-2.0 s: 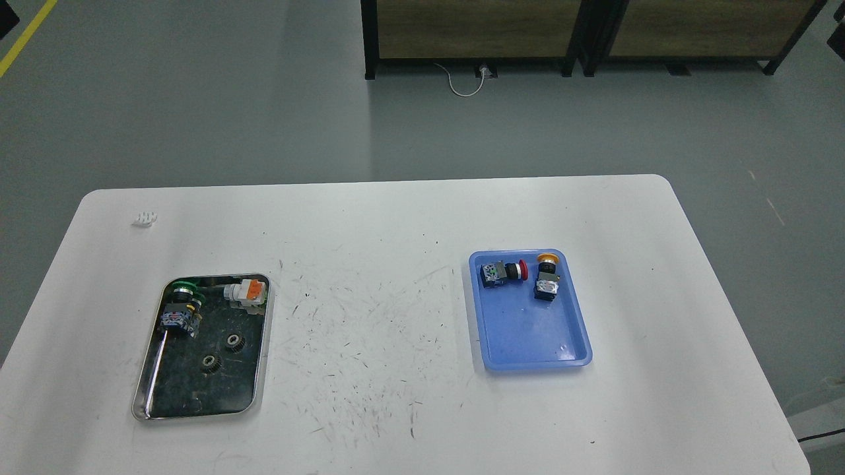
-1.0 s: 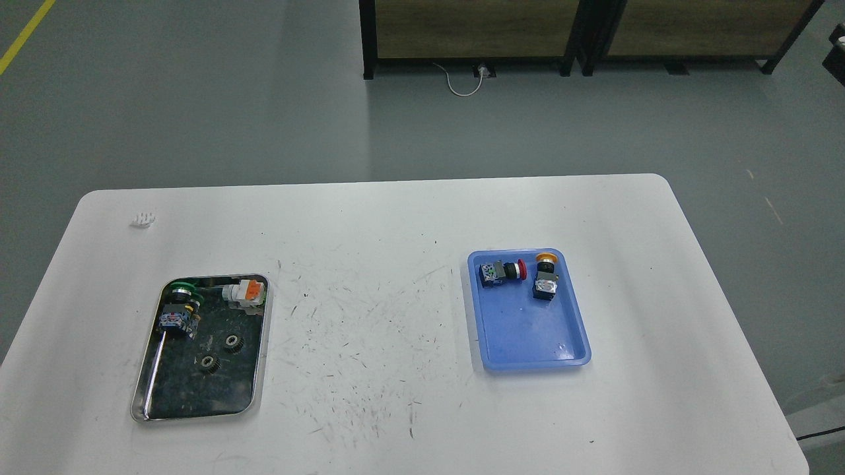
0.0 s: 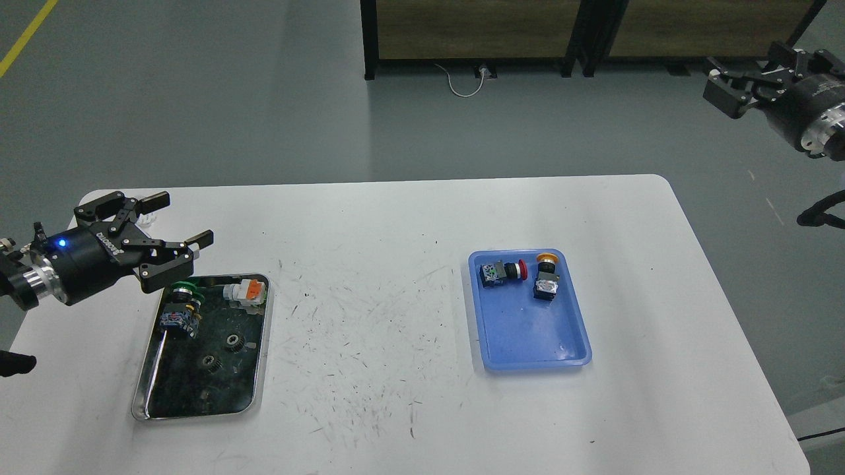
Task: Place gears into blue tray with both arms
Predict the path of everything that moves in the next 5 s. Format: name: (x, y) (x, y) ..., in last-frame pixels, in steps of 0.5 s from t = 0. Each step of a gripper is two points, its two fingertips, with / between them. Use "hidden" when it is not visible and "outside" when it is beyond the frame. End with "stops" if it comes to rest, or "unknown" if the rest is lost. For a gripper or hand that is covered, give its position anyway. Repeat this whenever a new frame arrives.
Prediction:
small black gear: (210, 363) hidden hidden (210, 363) (210, 363) (210, 363) (210, 361) (204, 321) (318, 327) (398, 362) (428, 382)
robot's left gripper: (199, 199)/(196, 244) (264, 308)/(250, 346) (247, 326)/(231, 363) (230, 340)/(215, 373) (229, 347)/(217, 375) (225, 355)/(215, 376) (223, 358)/(219, 366) (217, 306)/(214, 315) (333, 323)/(329, 330) (407, 359)/(401, 365) (441, 383)/(434, 388)
robot's right gripper: (775, 10)/(752, 69) outside/(760, 58) (779, 2)/(759, 62) (777, 5)/(758, 64) (774, 7)/(757, 66) (774, 7)/(757, 65) (775, 7)/(758, 65) (777, 8)/(760, 67) (767, 25)/(754, 81) (758, 38)/(750, 93) (743, 51)/(737, 104)

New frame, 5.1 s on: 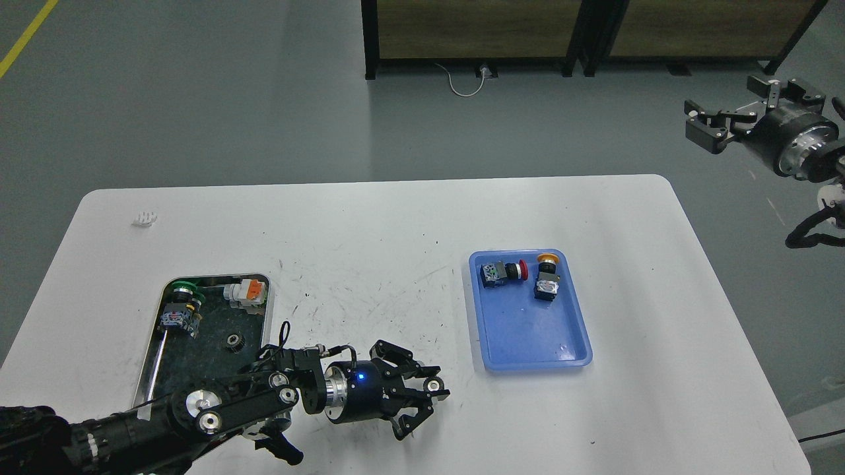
robot's left gripper: (444, 384)/(437, 390) (444, 382)/(425, 396) (416, 311)/(390, 342) (249, 188)/(235, 230) (197, 172)/(185, 216) (189, 169)/(177, 213) (186, 166)/(174, 210) stops
robot's right gripper: (741, 52)/(736, 104) (739, 56)/(735, 108) (723, 59)/(719, 110) (544, 149)/(561, 188) (471, 250)/(499, 279) (436, 306)/(470, 327) (404, 334)/(440, 352) (404, 342)/(441, 356) (398, 345)/(435, 359) (400, 347)/(436, 358) (405, 347)/(441, 357)

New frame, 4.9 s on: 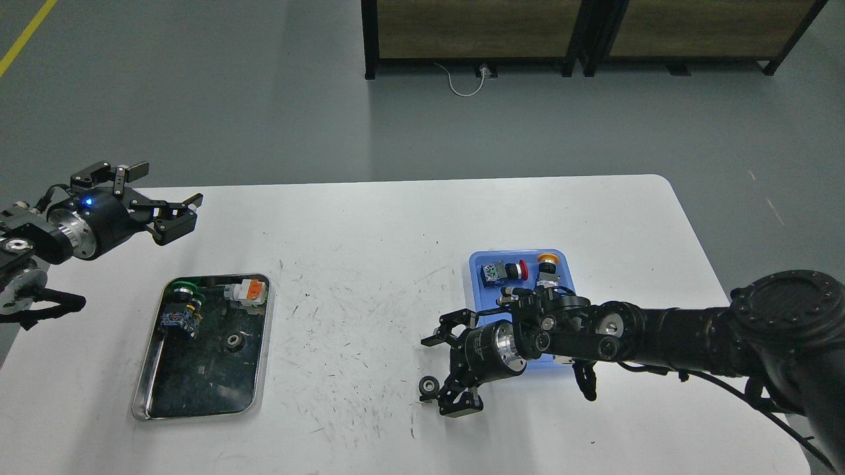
small black gear: (429, 387) (429, 387) (428, 385) (428, 383) (428, 381) (428, 377) (428, 364) (490, 315) (525, 330) stops
robot's left gripper: (183, 165)/(170, 209) (179, 163)/(167, 208) (177, 163)/(164, 208) (174, 163)/(162, 207) (173, 164)/(161, 208) (172, 163)/(159, 207) (169, 164)/(156, 209) (169, 167)/(156, 211) (169, 161)/(157, 206) (165, 160)/(153, 205) (178, 185)/(172, 227)
robot's right gripper: (403, 345)/(439, 356) (404, 347)/(439, 356) (401, 347)/(432, 355) (403, 349)/(431, 356) (406, 352)/(427, 357) (409, 356)/(423, 359) (411, 344)/(421, 347) (478, 286)/(488, 291) (511, 301)/(534, 316) (503, 212)/(525, 240) (586, 52)/(590, 96)

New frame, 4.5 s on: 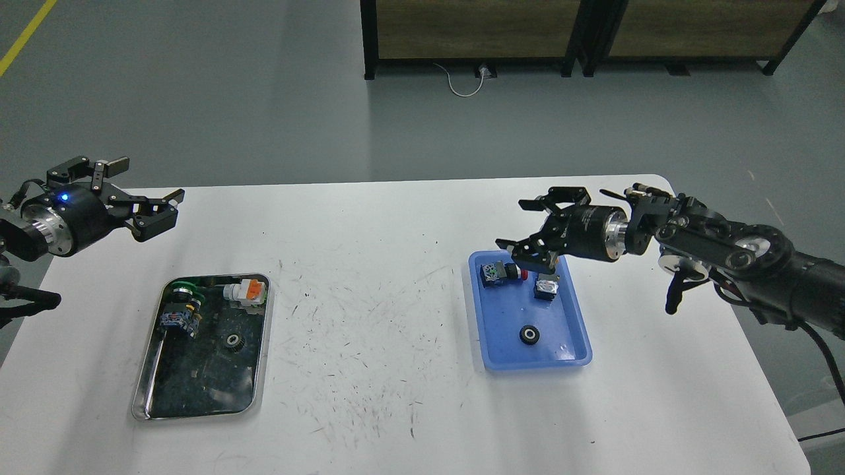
robot's left gripper: (164, 160)/(152, 205) (184, 193)/(177, 233) (240, 294)/(217, 320) (238, 328)/(205, 343) (241, 316)/(209, 335) (243, 324)/(218, 340) (241, 330)/(220, 344) (238, 333)/(216, 348) (248, 335)/(231, 348) (236, 336)/(225, 344) (235, 337)/(227, 343)
robot's right gripper: (506, 191)/(526, 220) (595, 46)/(597, 91) (645, 22)/(644, 70) (656, 21)/(655, 68) (658, 25)/(657, 72) stops

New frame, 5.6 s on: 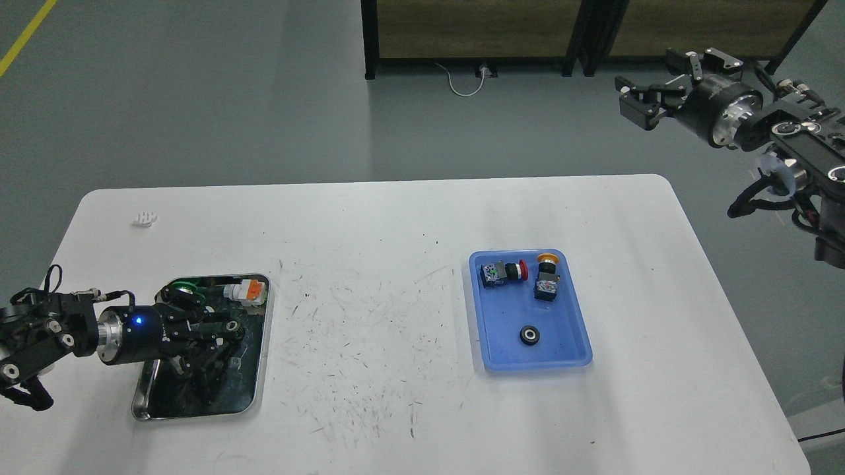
small black gear: (232, 326) (231, 294) (268, 269) (339, 283) (399, 304) (427, 334) (420, 361) stops
robot's left gripper: (233, 325)/(225, 330) (228, 297)/(220, 303) (274, 266)/(266, 271) (347, 281)/(339, 284) (398, 309)/(390, 312) (432, 338)/(423, 339) (421, 363)/(412, 364) (413, 353)/(403, 354) (427, 266)/(397, 287) (315, 138)/(299, 174) (204, 92)/(197, 137)
robot's right gripper: (661, 27)/(661, 75) (661, 28)/(661, 75) (668, 32)/(668, 79) (679, 35)/(679, 81) (676, 43)/(678, 89) (666, 51)/(670, 95) (666, 55)/(669, 99) (665, 60)/(668, 105) (654, 62)/(658, 107) (537, 149)/(553, 186) (448, 259)/(475, 286)

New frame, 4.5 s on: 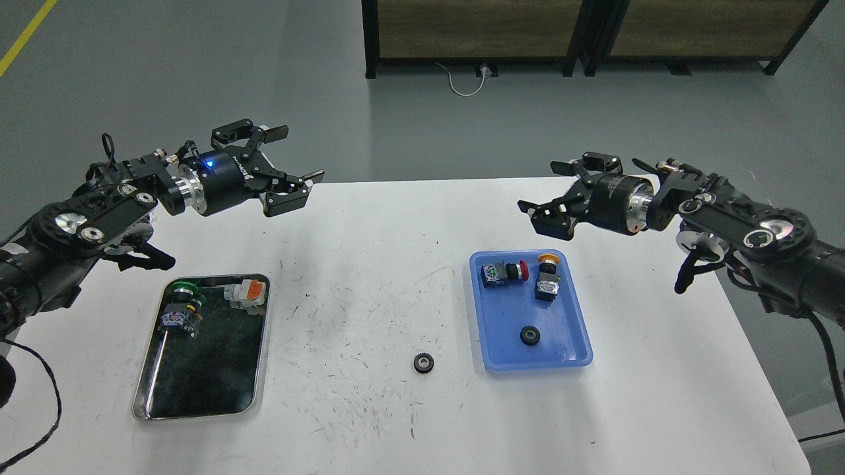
small black gear: (422, 363) (422, 363) (422, 363) (422, 363) (422, 363) (422, 363) (433, 350) (459, 315) (503, 290) (511, 304) (516, 318)
robot's left gripper: (302, 131)/(288, 168) (198, 91)/(192, 136) (183, 86)/(177, 132) (153, 78)/(149, 125) (145, 73)/(142, 121) (145, 73)/(142, 121) (145, 73)/(141, 121) (140, 74)/(135, 122) stops
robot's right gripper: (526, 159)/(543, 195) (441, 268)/(469, 294) (409, 317)/(445, 333) (386, 330)/(424, 341) (390, 334)/(425, 343) (397, 338)/(424, 345) (403, 343)/(418, 346) (413, 317)/(425, 321) (488, 266)/(499, 272) (505, 286)/(519, 294) (501, 272)/(530, 290)

